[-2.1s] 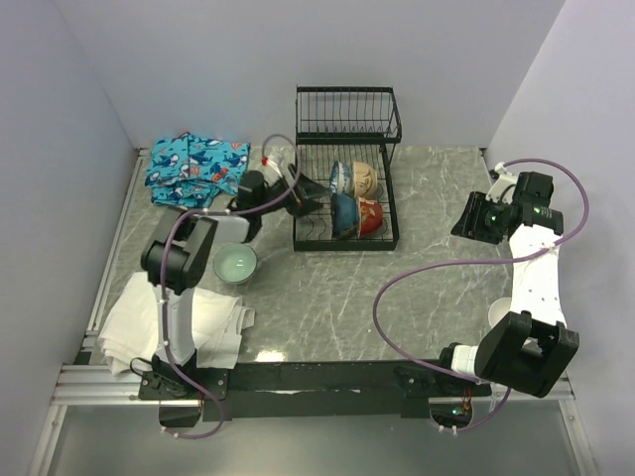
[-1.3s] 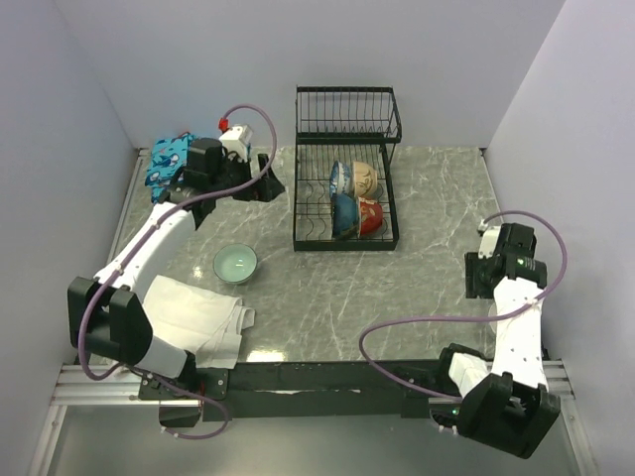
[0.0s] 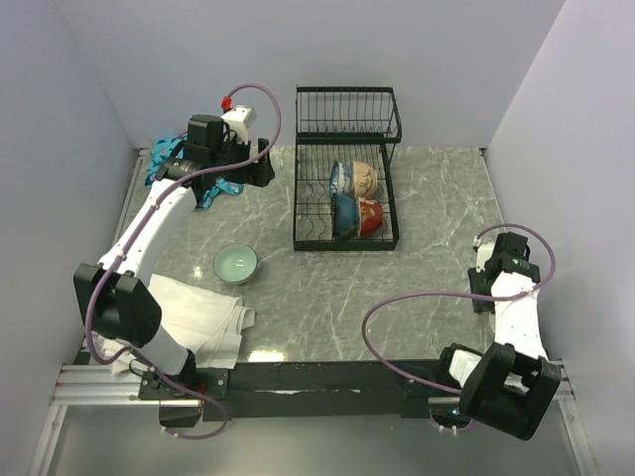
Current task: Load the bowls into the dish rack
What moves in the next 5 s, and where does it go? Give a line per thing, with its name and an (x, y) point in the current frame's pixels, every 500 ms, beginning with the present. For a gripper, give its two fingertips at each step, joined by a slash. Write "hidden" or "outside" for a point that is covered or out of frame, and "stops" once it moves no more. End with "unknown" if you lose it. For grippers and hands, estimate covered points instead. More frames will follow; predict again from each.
white bowl: (511, 317) (509, 315) (454, 285) (388, 279) (357, 279) (347, 279) (344, 279) (344, 279) hidden hidden hidden
robot's left gripper: (243, 168)/(274, 174) (243, 173)/(274, 179) (242, 168)/(273, 176) (235, 168)/(265, 183) (220, 179)/(252, 195) (220, 183)/(252, 199) (226, 186)/(256, 203) (274, 226)/(286, 255) (333, 282)/(331, 308) (339, 280)/(339, 304) (340, 295)/(340, 307)
robot's right gripper: (480, 312)/(491, 312) (484, 315)/(484, 315) (439, 295)/(439, 295) (390, 305)/(390, 305) (356, 302)/(356, 302) (351, 300)/(351, 299) (352, 305)/(347, 290) (386, 255)/(394, 240) (440, 234)/(455, 231) (435, 241)/(451, 239) (438, 234)/(453, 233)

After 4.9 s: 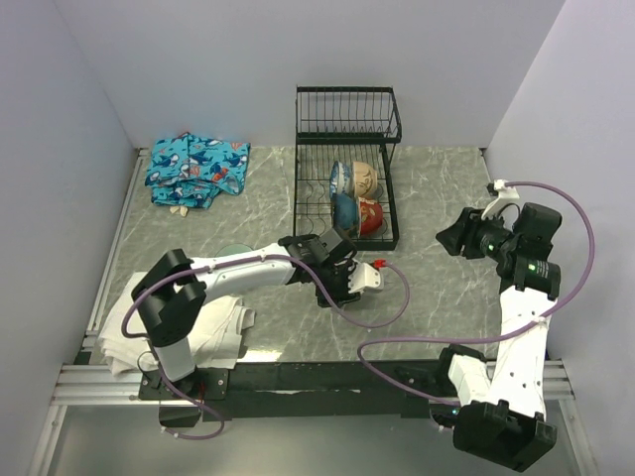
white bowl: hidden hidden (317, 196) (309, 205) (310, 198) (312, 203) (317, 209) (324, 214) (324, 216) stops
robot's left gripper: (340, 294)/(340, 307) (344, 302)/(344, 303) (328, 231)/(328, 231) (308, 210)/(308, 210) (307, 194)/(307, 194) (307, 194)/(307, 194) (316, 197)/(316, 197) (321, 200)/(321, 199) (321, 202)/(321, 202) stops
robot's right gripper: (438, 234)/(453, 233) (441, 231)/(454, 231) (445, 222)/(458, 224) (455, 212)/(468, 214) (456, 216)/(469, 218) (456, 220)/(469, 223) (455, 222)/(469, 224) (455, 225)/(468, 228) (453, 230)/(466, 232) (450, 233)/(463, 236) (448, 232)/(461, 234)

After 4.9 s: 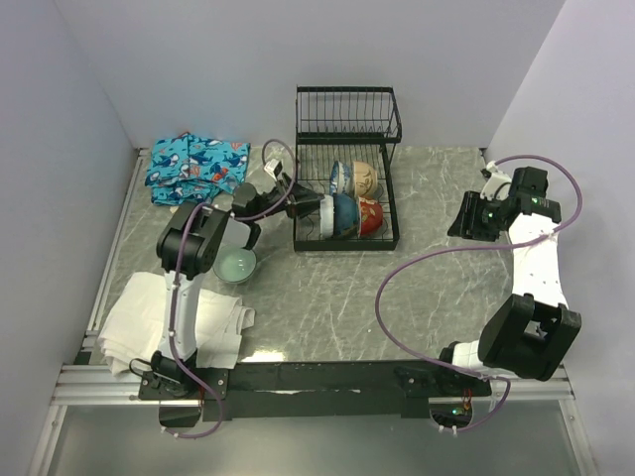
pale green bowl: (235, 263) (235, 263) (235, 263) (235, 263) (235, 263) (235, 263) (233, 261) (256, 205) (291, 199) (301, 201) (304, 205)
robot's left gripper: (324, 203)/(324, 196) (295, 200)/(300, 194) (282, 200)/(293, 202) (249, 261)/(258, 277) (241, 266)/(251, 283) (241, 271)/(248, 283) (246, 277)/(246, 278) (264, 218)/(264, 219) (289, 201)/(289, 201) stops
robot's right gripper: (449, 233)/(462, 235) (445, 229)/(458, 232) (445, 233)/(458, 234) (442, 230)/(456, 229) (441, 224)/(456, 222) (441, 223)/(456, 220) (441, 221)/(455, 219) (448, 217)/(463, 216) (453, 212)/(467, 212) (454, 217)/(469, 217) (454, 217)/(469, 217)

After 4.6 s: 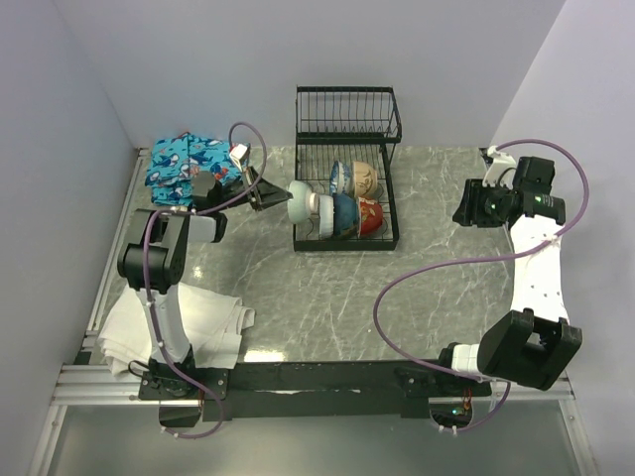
pale green bowl: (302, 201) (305, 205) (308, 209) (311, 209) (310, 211) (310, 215) stops
robot's left gripper: (292, 195)/(292, 195) (292, 199)/(292, 199) (299, 202)/(299, 202) (304, 201)/(304, 201) (303, 204)/(303, 204) (303, 208)/(303, 208) (304, 206)/(304, 206) (304, 206)/(304, 206) (303, 209)/(303, 208) (302, 211)/(302, 210) (303, 214)/(305, 211)
robot's right gripper: (455, 217)/(469, 217) (454, 217)/(468, 217) (452, 217)/(467, 217) (450, 218)/(465, 217) (439, 222)/(453, 220) (433, 223)/(447, 221) (428, 225)/(441, 222) (420, 224)/(434, 221) (417, 224)/(430, 220) (415, 224)/(429, 220) (411, 226)/(424, 221)

